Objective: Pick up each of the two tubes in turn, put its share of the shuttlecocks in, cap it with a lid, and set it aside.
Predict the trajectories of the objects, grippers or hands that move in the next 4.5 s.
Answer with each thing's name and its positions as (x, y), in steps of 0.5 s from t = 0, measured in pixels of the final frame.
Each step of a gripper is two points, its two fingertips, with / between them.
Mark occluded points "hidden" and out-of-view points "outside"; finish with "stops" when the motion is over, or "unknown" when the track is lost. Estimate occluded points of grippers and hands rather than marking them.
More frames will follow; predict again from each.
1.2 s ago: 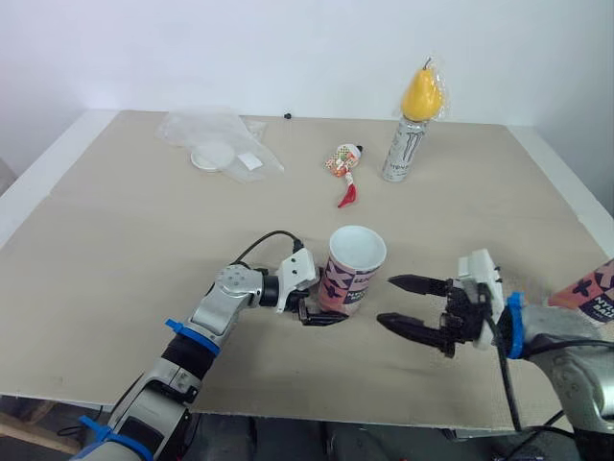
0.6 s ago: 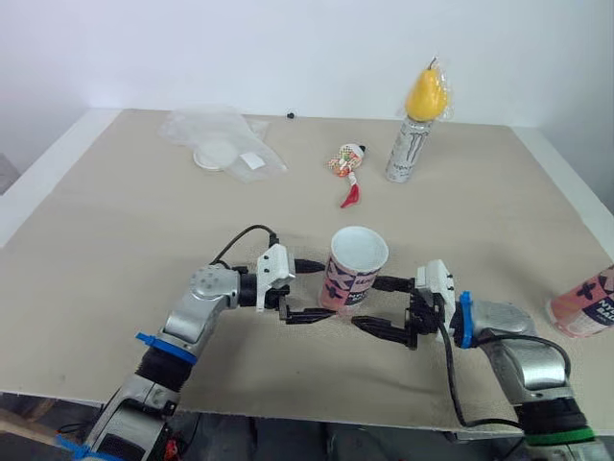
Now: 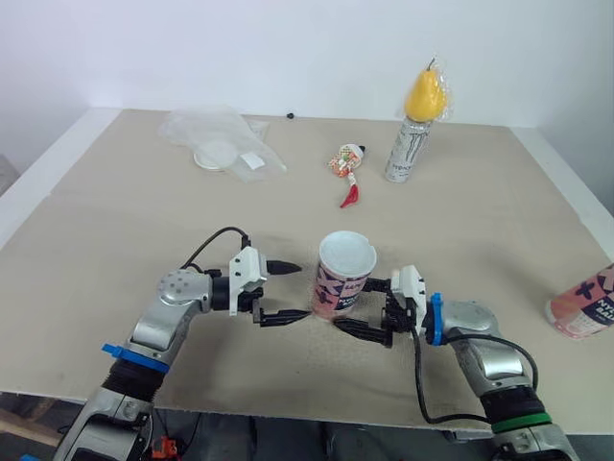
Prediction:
pink shuttlecock tube with white lid: (342, 276) (337, 278) (328, 278) (321, 279) (322, 279) (359, 270) (480, 247) (519, 251) (517, 255) (514, 255)
left gripper: (302, 268)/(312, 312) (301, 270)/(310, 314) (299, 271)/(309, 316) (296, 272)/(307, 318) (289, 276)/(298, 321) (295, 274)/(303, 321) (310, 277)/(317, 325) (316, 277)/(322, 326) stops
right gripper: (344, 281)/(332, 322) (334, 280)/(318, 321) (320, 280)/(304, 319) (309, 280)/(293, 319) (310, 284)/(297, 319) (346, 274)/(327, 306) (467, 251)/(432, 266) (506, 259)/(467, 265) (507, 281)/(463, 282) (509, 306)/(463, 303)

